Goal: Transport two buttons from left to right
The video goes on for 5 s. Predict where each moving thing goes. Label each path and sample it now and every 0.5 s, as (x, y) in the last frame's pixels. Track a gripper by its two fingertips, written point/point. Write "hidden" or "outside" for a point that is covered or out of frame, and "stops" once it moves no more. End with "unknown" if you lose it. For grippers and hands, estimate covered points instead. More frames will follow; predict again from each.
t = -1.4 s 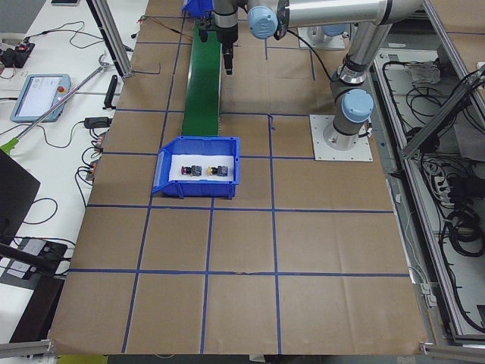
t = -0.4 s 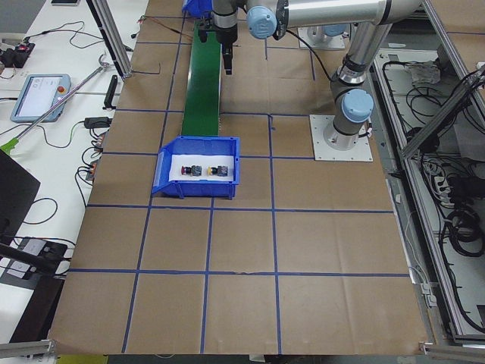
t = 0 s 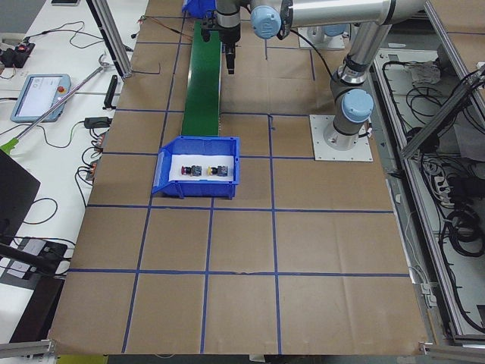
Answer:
yellow push button: (217, 171) (217, 171) (217, 171) (217, 171) (217, 171) (217, 171) (217, 171) (217, 171) (216, 170) (214, 168) (206, 148)
robot's left gripper: (231, 74)/(231, 58) (229, 81)/(229, 65) (228, 117)/(227, 98) (229, 149)/(228, 128) (221, 164)/(220, 143) (216, 169)/(217, 149) (217, 177)/(218, 158) (222, 180)/(223, 161) (222, 178)/(222, 165) (217, 174)/(218, 166) (211, 165)/(212, 156)

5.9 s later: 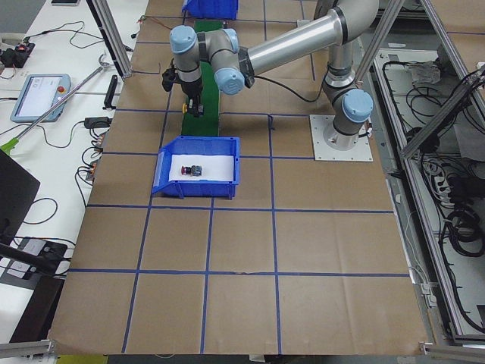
yellow push button: (192, 109) (194, 110) (195, 110) (196, 110) (196, 107) (196, 104) (197, 102) hidden hidden hidden (198, 90)
robot's left gripper: (197, 116)/(199, 109) (202, 111)/(204, 104) (201, 116)/(202, 109) (198, 116)/(200, 106) (195, 109)/(198, 94) (190, 105)/(193, 89) (187, 130)/(191, 112) (190, 156)/(194, 137) (189, 168)/(193, 149) (189, 175)/(193, 157) (190, 180)/(193, 162)

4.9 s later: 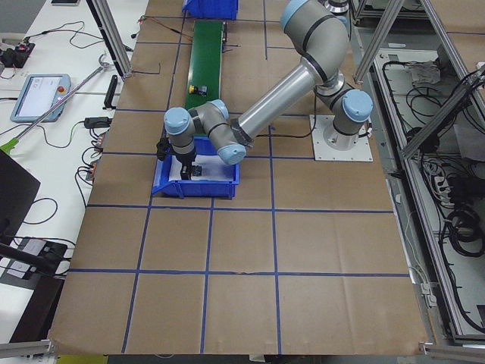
red push button: (191, 171) (190, 168) (189, 165) (190, 159) (192, 148) (194, 136) (196, 126) (197, 117) (198, 107) (199, 110) (200, 115)
robot's left gripper: (190, 180)/(193, 161) (190, 180)/(193, 164) (188, 176)/(190, 168) (188, 162)/(189, 154) (191, 152)/(192, 143) (192, 143)/(194, 134) (192, 127)/(193, 119) (192, 110)/(193, 102) (198, 111)/(199, 104) (200, 118)/(200, 111) (199, 123)/(200, 116)

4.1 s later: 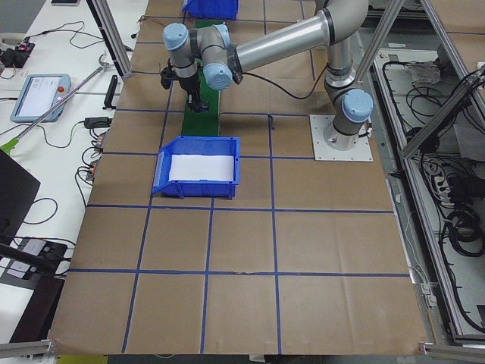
red push button: (199, 106) (199, 111) (200, 116) (200, 120) (200, 117) (200, 114) (201, 110) (201, 107) (201, 103) (202, 100) (202, 96)
robot's left gripper: (198, 111)/(199, 104) (199, 119)/(200, 112) (199, 124)/(200, 117) (199, 124)/(200, 117) (196, 125)/(197, 111) (196, 112)/(198, 96) (208, 84)/(210, 68) (221, 73)/(224, 58) (226, 72)/(228, 57) stops
robot's right gripper: outside outside outside outside outside outside (214, 6)/outside (205, 16)/(207, 6) (197, 23)/(199, 14) (198, 31)/(200, 21) (200, 38)/(202, 28)

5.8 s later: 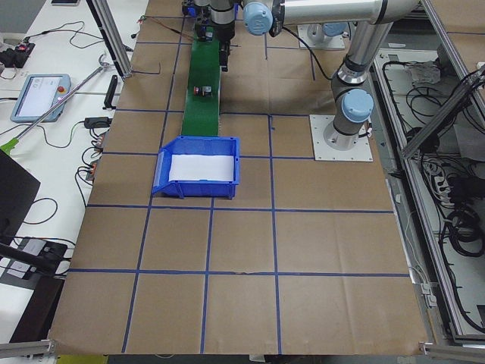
red push button: (202, 91) (202, 87) (203, 84) (203, 82) (203, 79) (203, 76) (204, 73) (204, 70) (204, 67) (205, 65) (205, 62)
robot's right gripper: (204, 41)/(205, 36) (202, 21)/(202, 16) outside outside outside (224, 5)/(224, 2) (224, 6)/(225, 0) (221, 1)/outside outside outside outside

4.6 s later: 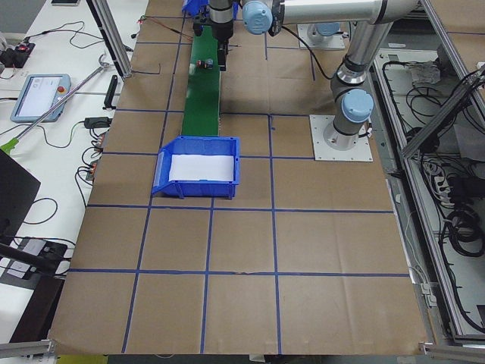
red push button: (205, 64) (205, 61) (205, 58) (205, 56) (205, 53) (206, 51) (206, 48) (206, 45) (207, 43) (207, 40) (207, 38)
robot's right gripper: outside outside (217, 0)/outside (217, 1)/outside (215, 2)/outside (206, 11)/(211, 1) (205, 17)/(210, 8) (203, 21)/(207, 12) (201, 26)/(206, 16) stops

